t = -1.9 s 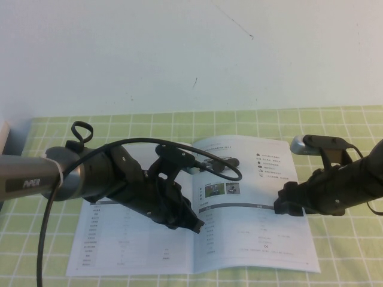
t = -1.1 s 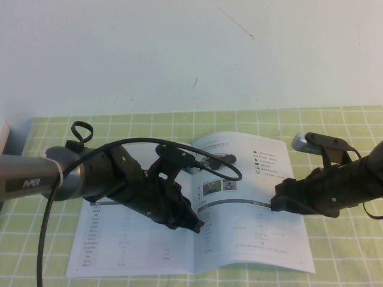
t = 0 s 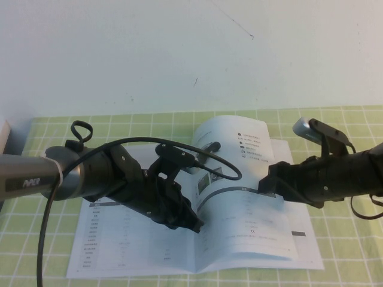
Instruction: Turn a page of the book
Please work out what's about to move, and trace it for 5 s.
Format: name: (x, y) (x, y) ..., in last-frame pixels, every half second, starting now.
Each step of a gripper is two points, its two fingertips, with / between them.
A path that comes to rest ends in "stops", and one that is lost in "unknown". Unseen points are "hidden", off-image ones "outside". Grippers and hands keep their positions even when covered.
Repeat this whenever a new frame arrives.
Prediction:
open book: (194, 202) (194, 200) (196, 199) (194, 199) (194, 199) (194, 199) (194, 199) (194, 199) (179, 195) (168, 193) (168, 193)
robot's left gripper: (197, 227)/(197, 228) (197, 227)/(197, 228) (197, 221)/(197, 221) (191, 201)/(191, 201) (202, 171)/(202, 171) (294, 251)/(294, 251) (285, 264)/(285, 264) (279, 257)/(279, 257) (258, 239)/(258, 240) (251, 257)/(251, 257) (251, 259)/(251, 259)
robot's right gripper: (260, 187)/(280, 194) (246, 173)/(263, 179) (241, 170)/(256, 176) (239, 170)/(254, 176) (238, 170)/(253, 176) (236, 171)/(250, 176) (236, 170)/(250, 176) (236, 171)/(250, 175) (236, 171)/(250, 175) (235, 171)/(248, 175) (250, 174)/(262, 175)

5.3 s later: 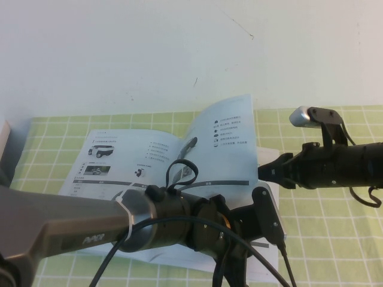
open book: (168, 193) (168, 193) (167, 193) (164, 194) (162, 196) stops
robot's left gripper: (251, 260)/(251, 260) (251, 260)/(251, 260) (251, 260)/(251, 260) (251, 257)/(251, 257) (243, 227)/(243, 227) (286, 231)/(286, 231) (302, 241)/(302, 241) (273, 241)/(273, 241) (236, 211)/(236, 211) (239, 199)/(240, 199) (250, 282)/(250, 282)
robot's right gripper: (259, 173)/(267, 172) (267, 173)/(267, 173) (257, 198)/(257, 198) (253, 200)/(254, 200) stops

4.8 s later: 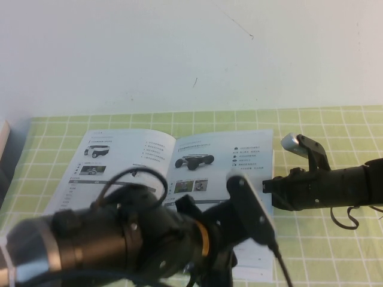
open book: (160, 198) (160, 198) (160, 198) (160, 198) (160, 198) (160, 198) (162, 196) (161, 186) (163, 190) (180, 196) (187, 200)
robot's left gripper: (235, 261)/(235, 261) outside (273, 280)/(273, 280) (268, 278)/(268, 278) (270, 285)/(270, 286) (257, 253)/(257, 254) (212, 212)/(212, 212) (151, 189)/(151, 189) (112, 206)/(112, 206) (155, 226)/(155, 226) (175, 197)/(175, 197)
robot's right gripper: (252, 201)/(252, 201) (252, 201)/(252, 201) (252, 202)/(252, 202) (251, 202)/(251, 202) (251, 202)/(251, 202) (251, 202)/(251, 202) (251, 202)/(251, 202) (251, 205)/(251, 205) (251, 207)/(251, 207) (282, 202)/(282, 202) (299, 149)/(299, 149)

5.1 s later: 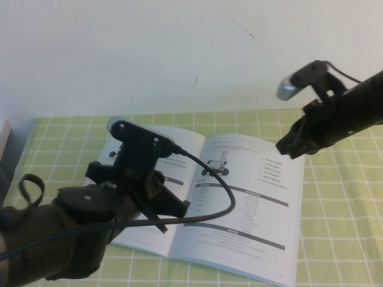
open book: (188, 200) (188, 200) (188, 201) (188, 200) (188, 200) (188, 200) (191, 201) (200, 202) (209, 203) (216, 203) (222, 203)
robot's left gripper: (160, 177)/(160, 177) (131, 127)/(131, 127) (130, 125)/(130, 125) (131, 130)/(131, 130) (116, 180)/(116, 180) (95, 182)/(95, 182) (93, 176)/(93, 176) (101, 181)/(101, 181) (125, 213)/(125, 213) (139, 209)/(139, 209) (82, 102)/(82, 102)
robot's right gripper: (278, 148)/(278, 148) (196, 191)/(196, 191) (224, 222)/(224, 222) (280, 222)/(280, 222) (278, 201)/(278, 201) (267, 200)/(267, 200) (266, 200)/(266, 200) (267, 200)/(267, 200) (264, 201)/(264, 201) (256, 196)/(256, 196) (233, 112)/(233, 112)

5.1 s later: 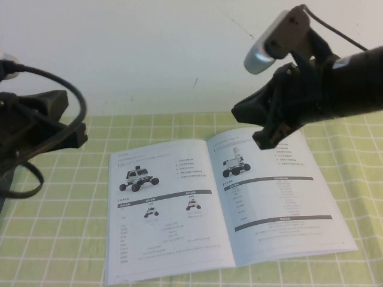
robot's left gripper: (69, 96)/(69, 96) (35, 171)/(35, 171) (24, 232)/(24, 232) (69, 272)/(69, 272) outside outside outside outside outside (32, 277)/(32, 277) outside
robot's right gripper: (238, 110)/(238, 110) (293, 134)/(293, 134) (356, 205)/(356, 205) (350, 229)/(350, 229) outside outside outside stops

